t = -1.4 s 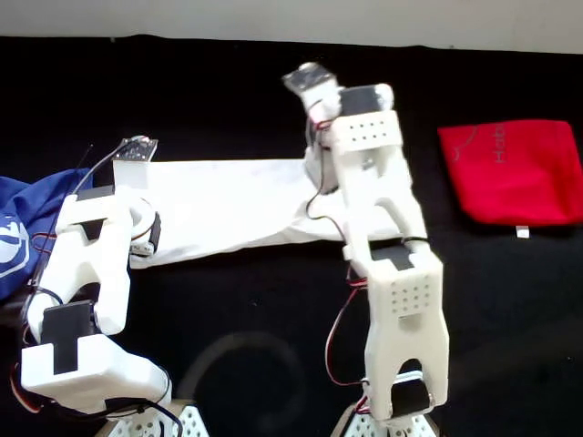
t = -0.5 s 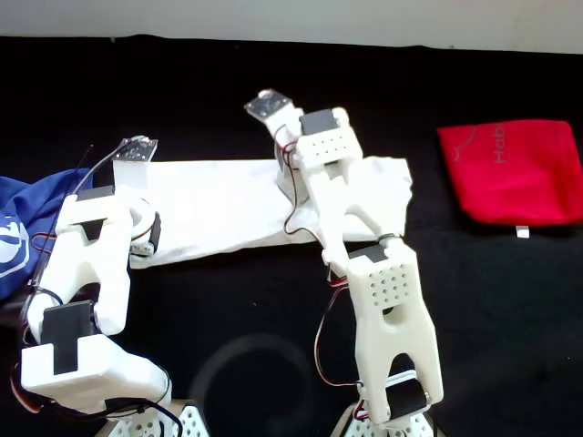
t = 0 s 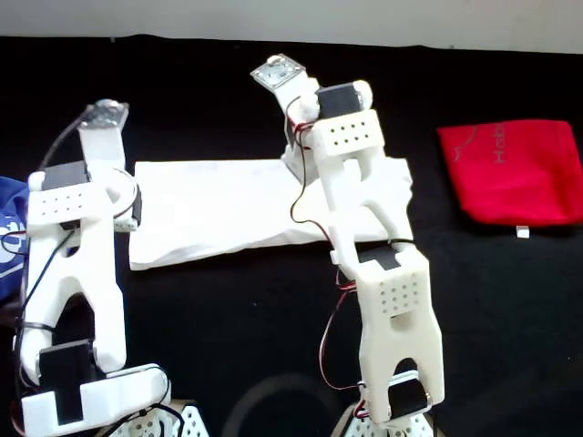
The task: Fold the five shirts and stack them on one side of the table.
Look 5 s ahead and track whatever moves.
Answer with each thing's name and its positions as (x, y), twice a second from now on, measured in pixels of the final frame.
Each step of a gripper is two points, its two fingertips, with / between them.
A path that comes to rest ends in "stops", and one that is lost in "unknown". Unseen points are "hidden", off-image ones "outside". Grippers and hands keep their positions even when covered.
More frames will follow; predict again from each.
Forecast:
white shirt: (268, 208) (268, 208) (268, 208) (268, 208) (267, 208) (252, 208) (244, 207) (274, 205) (304, 202) stops
left gripper: (128, 229)/(138, 227) (124, 225)/(141, 223) (119, 222)/(144, 220) (119, 223)/(151, 220) (134, 233)/(158, 231) (128, 230)/(135, 229) (141, 221)/(147, 220) (232, 208)/(238, 209) (322, 194)/(329, 198) (304, 193)/(310, 196) (285, 193)/(292, 195)
right gripper: (311, 186)/(303, 188) (338, 196)/(331, 199) (366, 207)/(358, 210) (388, 216)/(380, 218) (389, 221)/(381, 224) (395, 245)/(387, 247) (405, 277)/(396, 280) (414, 301)/(405, 302) (424, 325)/(414, 325) stops

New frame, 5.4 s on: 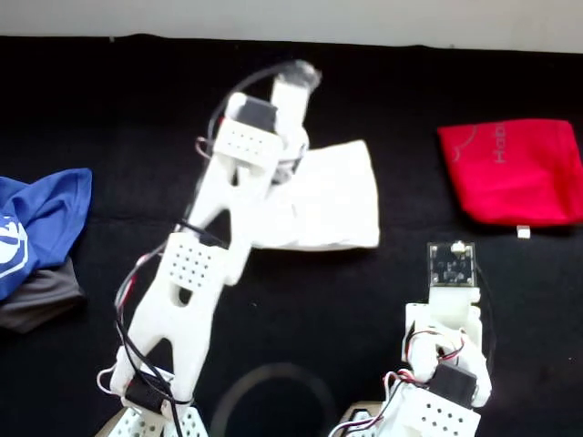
left gripper: (270, 192)/(277, 194) (283, 197)/(290, 199) (296, 201)/(304, 204) (317, 200)/(324, 203) (340, 197)/(346, 201) (334, 214)/(341, 217) (359, 210)/(365, 215) (346, 220)/(353, 224) (362, 230)/(368, 235) (300, 195)/(307, 198) (253, 180)/(260, 181)

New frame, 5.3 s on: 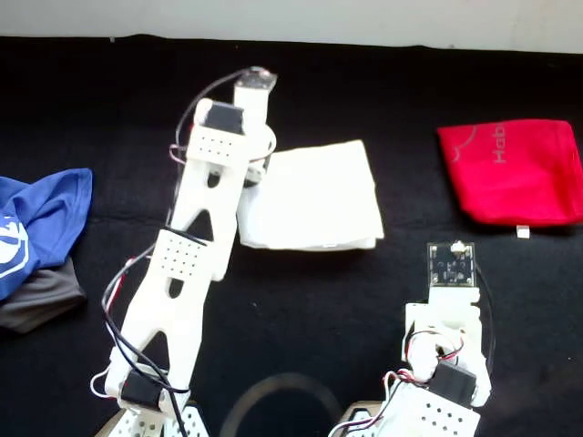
white shirt: (307, 198) (307, 198) (307, 198) (307, 198) (307, 198) (308, 197) (311, 196) (380, 175) (458, 169) (503, 169) (510, 163)
left gripper: (244, 188)/(251, 188) (208, 185)/(216, 185) (172, 214)/(181, 214) (151, 261)/(159, 262) stops
right gripper: (424, 325)/(414, 325) (432, 319)/(420, 319) (436, 286)/(422, 287) (421, 217)/(402, 217) (384, 174)/(357, 173) (362, 172)/(343, 171) (353, 171)/(346, 171) (423, 139)/(416, 137) (497, 124)/(490, 122) (549, 143)/(541, 139) (558, 161)/(550, 158)

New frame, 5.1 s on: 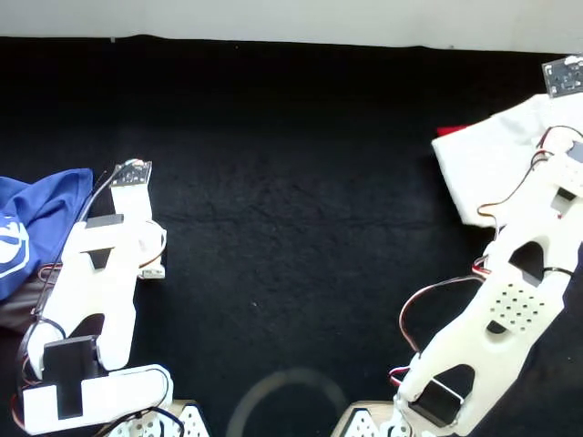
white shirt: (510, 162) (518, 171) (522, 177) stops
left gripper: (150, 263)/(159, 264) (150, 263)/(159, 264) (150, 263)/(159, 264) (150, 263)/(159, 264) (150, 263)/(159, 264) (150, 263)/(159, 264) (150, 263)/(159, 264) (150, 263)/(159, 264) (150, 263)/(159, 264) (148, 263)/(156, 264) (128, 263)/(139, 262)
right gripper: (558, 165)/(550, 161) (572, 180)/(564, 175) (580, 186)/(571, 180) (578, 179)/(565, 171) (570, 167)/(553, 157) (539, 139)/(519, 129) (496, 106)/(473, 99) (444, 180)/(423, 177) (404, 298)/(383, 300) (398, 312)/(378, 315) (400, 311)/(380, 314)

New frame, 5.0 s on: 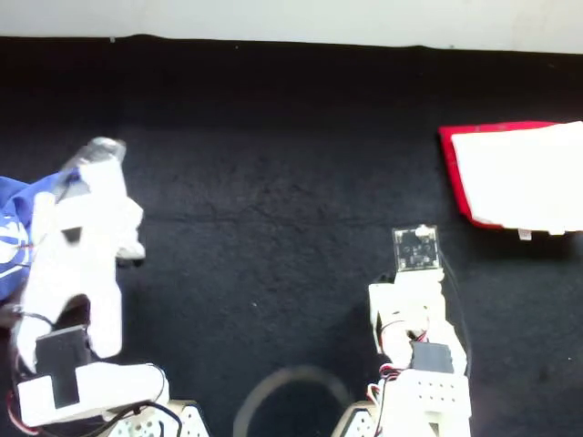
blue shirt with white logo: (24, 228) (24, 228) (23, 229) (88, 225) (154, 221) (220, 217) (229, 236) (233, 243) (233, 243) (233, 243) (253, 232)
left gripper: (128, 263)/(139, 262) (5, 256)/(31, 231) (5, 262)/(14, 257) (75, 239)/(83, 235) (145, 215)/(153, 212) (214, 192)/(223, 190) (126, 226)/(140, 223) (73, 270)/(85, 266) (36, 284)/(46, 279) (12, 300)/(24, 290) outside
right gripper: (400, 311)/(380, 314) (400, 311)/(380, 314) (400, 311)/(380, 314) (400, 311)/(380, 314) (400, 311)/(380, 314) (400, 311)/(380, 314) (396, 313)/(377, 317) (381, 294)/(362, 302) (286, 265)/(269, 280) (225, 267)/(217, 277) (271, 215)/(264, 219)

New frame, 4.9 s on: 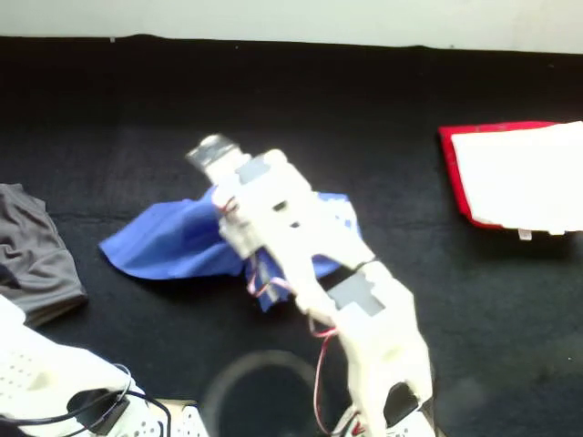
blue shirt with white logo: (246, 237) (283, 211) (286, 212) (290, 213) (292, 212) (295, 211) stops
left gripper: outside (27, 286)/(50, 269) (32, 283)/(56, 266) (36, 280)/(61, 262) (40, 277)/(67, 260) (45, 275)/(72, 258) (49, 273)/(78, 256) (53, 272)/(82, 254) (56, 271)/(85, 253) (58, 269)/(88, 252) (60, 269)/(90, 251)
right gripper: (252, 226)/(246, 231) (344, 170)/(336, 172) (298, 197)/(287, 203) (252, 223)/(238, 234) (227, 234)/(212, 247) (233, 221)/(219, 231) (239, 207)/(226, 216) (240, 201)/(228, 208) (233, 206)/(223, 213) (227, 210)/(217, 218) (223, 213)/(214, 220)

